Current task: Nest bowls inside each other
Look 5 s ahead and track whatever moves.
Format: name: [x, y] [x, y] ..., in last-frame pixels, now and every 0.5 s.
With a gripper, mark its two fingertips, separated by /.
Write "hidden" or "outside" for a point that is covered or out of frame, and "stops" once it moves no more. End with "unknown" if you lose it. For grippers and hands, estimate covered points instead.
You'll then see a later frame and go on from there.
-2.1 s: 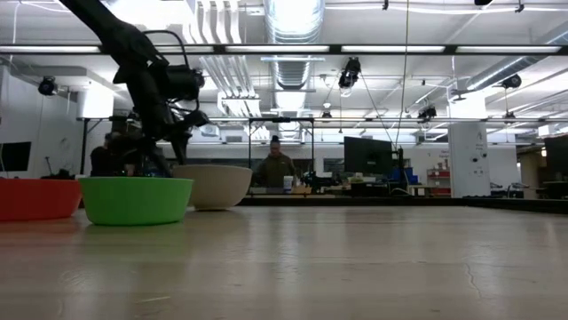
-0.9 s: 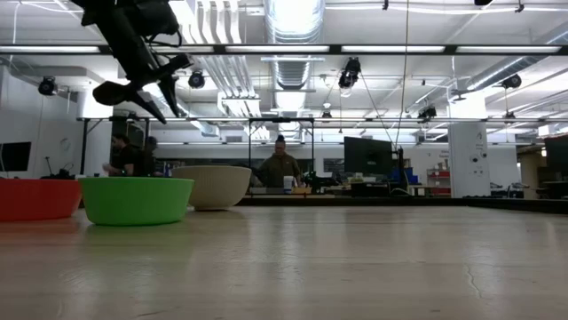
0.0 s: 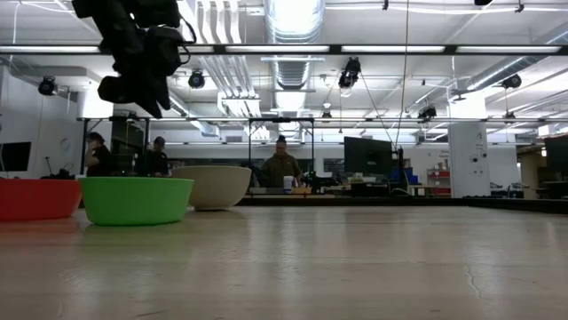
robot's left gripper: [159, 114]/[166, 106] [145, 111]/[149, 101] [143, 127]/[146, 118] [132, 158]/[136, 151] [125, 158]/[128, 149] [132, 160]/[136, 150] [128, 179]/[131, 172] [129, 165]/[132, 158] [122, 169]/[127, 163] [116, 174]/[122, 167] [107, 183]/[112, 175]

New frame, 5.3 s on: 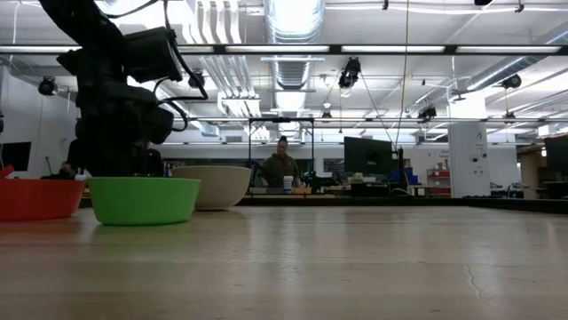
green plastic bowl: [143, 201] [129, 187] [137, 180] [154, 159] [161, 138] [167, 129] [178, 131] [190, 134] [203, 138] [215, 146] [215, 160]
robot's left gripper: [112, 188]/[117, 179] [114, 185]/[115, 185] [122, 180]/[123, 179] [139, 160]/[140, 160] [146, 136]/[146, 135] [151, 129]/[151, 129] [166, 122]/[166, 122] [169, 130]/[170, 129] [177, 138]/[177, 138] [191, 145]/[191, 145] [187, 161]/[188, 161]

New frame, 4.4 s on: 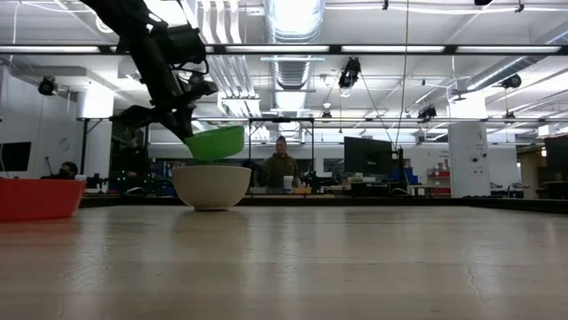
green plastic bowl: [215, 143] [216, 158] [212, 166] [211, 172] [213, 179] hidden hidden hidden hidden hidden hidden
robot's left gripper: [189, 144]/[189, 144] [189, 158]/[189, 158] [184, 163]/[184, 163] [182, 169]/[183, 169] [185, 175]/[185, 175] [184, 174]/[192, 172] [181, 168]/[192, 165] [187, 151]/[197, 149] [188, 137]/[197, 134] [182, 126]/[190, 123] [172, 120]/[179, 116]

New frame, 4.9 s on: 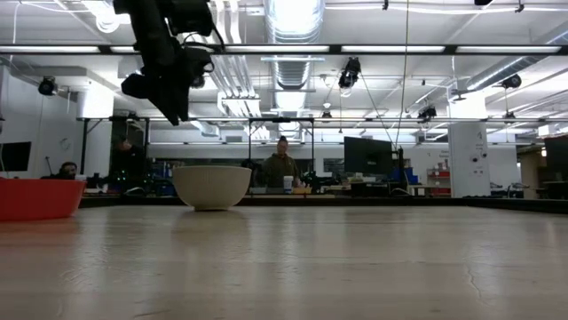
robot's left gripper: [176, 122]/[183, 118] [142, 108]/[148, 102] [103, 101]/[105, 92] [67, 84]/[59, 71] [17, 64]/outside outside outside outside outside outside outside

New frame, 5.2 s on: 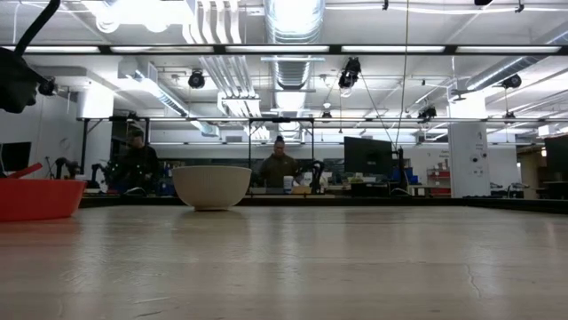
green plastic bowl: hidden hidden [0, 120] [20, 64] [67, 61] [113, 79] [158, 97] [181, 109] [195, 126] [206, 140] [212, 151]
robot's left gripper: outside outside outside [19, 91]/[18, 91] [80, 85]/[80, 85] [107, 88]/[107, 88] [141, 108]/[141, 108] [158, 120]/[159, 119] [172, 135]/[172, 134] [182, 146]/[182, 146] [188, 158]/[188, 158]

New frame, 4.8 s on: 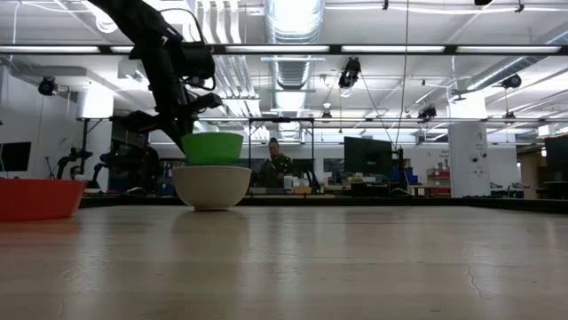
green plastic bowl: [212, 148] [212, 156] [214, 159] [214, 166] [214, 168] [214, 168] [215, 172] [214, 172] [211, 174] stops
robot's left gripper: [187, 154]/[187, 154] [186, 159]/[187, 159] [188, 163]/[189, 162] [189, 170]/[189, 170] [189, 171]/[189, 170] [189, 171]/[190, 170] [188, 171]/[191, 170] [186, 171]/[195, 169] [184, 167]/[194, 164] [182, 160]/[192, 156] [185, 164]/[196, 160]

